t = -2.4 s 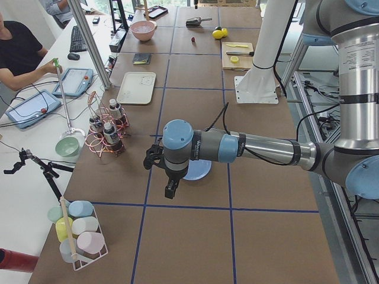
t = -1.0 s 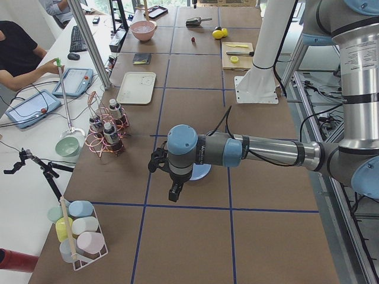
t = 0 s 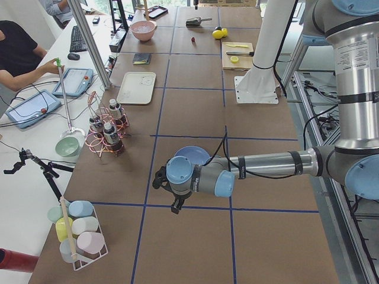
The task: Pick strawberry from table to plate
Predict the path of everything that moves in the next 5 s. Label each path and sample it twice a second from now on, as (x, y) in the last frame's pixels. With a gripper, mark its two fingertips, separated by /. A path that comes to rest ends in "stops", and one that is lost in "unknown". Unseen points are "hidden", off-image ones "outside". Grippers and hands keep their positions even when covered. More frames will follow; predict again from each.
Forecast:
blue plate: (192, 163) (192, 163) (192, 163) (192, 163) (193, 163) (195, 162) (196, 144) (192, 99) (193, 92) (194, 87) (194, 85)
robot's left gripper: (179, 207)/(188, 188) (182, 195)/(190, 178) (186, 184)/(195, 169) (188, 183)/(194, 171) (190, 182)/(193, 175) (190, 180)/(192, 177) (190, 159)/(190, 159) (188, 116)/(188, 115) (198, 94)/(198, 93) (198, 94)/(198, 93) (196, 96)/(196, 96)

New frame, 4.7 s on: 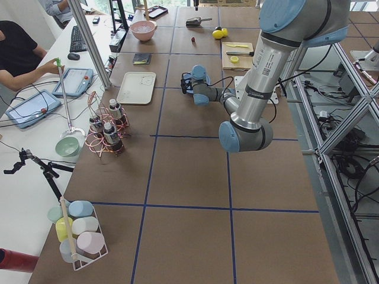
small red strawberry: (193, 40) (193, 40) (193, 40) (193, 40) (193, 40) (193, 40) (193, 40) (193, 40) (193, 40) (193, 39) (191, 50)
robot's left gripper: (198, 95)/(198, 94) (196, 96)/(196, 96) (196, 97)/(196, 96) (196, 98)/(196, 97) (196, 96)/(196, 91) (195, 88)/(194, 82) stops
robot's right gripper: (197, 11)/(195, 7) (197, 11)/(195, 7) (197, 11)/(195, 8) (197, 12)/(195, 8) (198, 13)/(196, 10) (196, 26)/(195, 21) (195, 37)/(195, 33) (194, 42)/(194, 38) (193, 43)/(193, 39) (193, 42)/(193, 40) (189, 50)/(190, 48)

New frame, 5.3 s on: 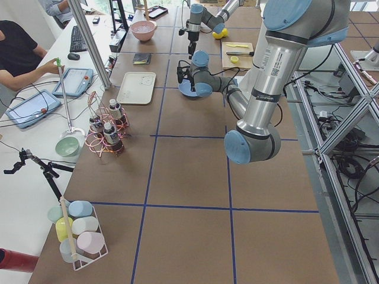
small red strawberry: (190, 57) hidden hidden hidden hidden hidden hidden hidden (194, 86) stops
robot's left gripper: (192, 91)/(192, 83) (192, 97)/(191, 90) (188, 104)/(188, 96) (187, 105)/(187, 97) (187, 105)/(187, 97) (187, 105)/(187, 97) (187, 106)/(188, 98) (184, 116)/(186, 108) (177, 144)/(182, 136) (161, 179)/(168, 170) (169, 191)/(177, 172)
robot's right gripper: (190, 60)/(191, 59) (194, 75)/(196, 73) (194, 86)/(195, 84) (193, 89)/(195, 87) (193, 90)/(195, 87) (192, 90)/(196, 83) (190, 78)/(194, 72) (193, 52)/(194, 46) (190, 25)/(189, 20) (191, 7)/(189, 3) (194, 4)/(191, 0)

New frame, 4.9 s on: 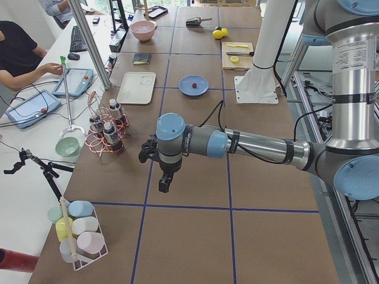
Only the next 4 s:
robot's left gripper: (165, 190)/(174, 171) (172, 190)/(180, 171) (178, 191)/(185, 171) (181, 192)/(187, 172) (180, 195)/(186, 175) (180, 208)/(184, 186) (184, 211)/(187, 189) (184, 207)/(187, 185) (181, 206)/(185, 184)

